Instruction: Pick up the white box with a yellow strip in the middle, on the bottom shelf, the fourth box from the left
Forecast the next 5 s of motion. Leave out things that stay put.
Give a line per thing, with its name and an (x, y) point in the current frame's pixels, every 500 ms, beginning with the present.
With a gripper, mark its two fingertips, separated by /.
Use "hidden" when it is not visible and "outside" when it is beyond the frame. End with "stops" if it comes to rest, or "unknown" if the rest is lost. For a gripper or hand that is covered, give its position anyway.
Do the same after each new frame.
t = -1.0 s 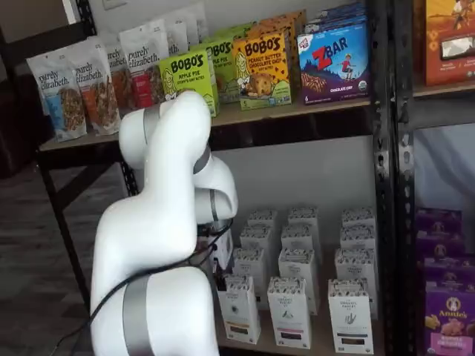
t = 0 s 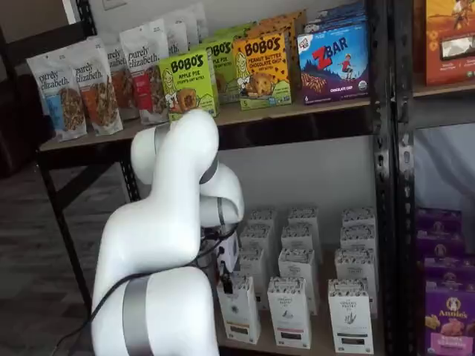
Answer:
white box with yellow strip: (239, 309) (239, 309) (239, 309) (239, 309) (239, 309) (239, 309) (239, 311) (237, 313) (235, 313) (229, 314) (223, 314)
gripper: (229, 285)/(235, 265) (233, 290)/(239, 270) (233, 294)/(239, 274) (235, 294)/(240, 277) (238, 293)/(242, 277) (237, 293)/(241, 280) (238, 293)/(241, 282) (236, 296)/(239, 285) (231, 297)/(235, 285) (225, 297)/(229, 285) (219, 298)/(223, 284)

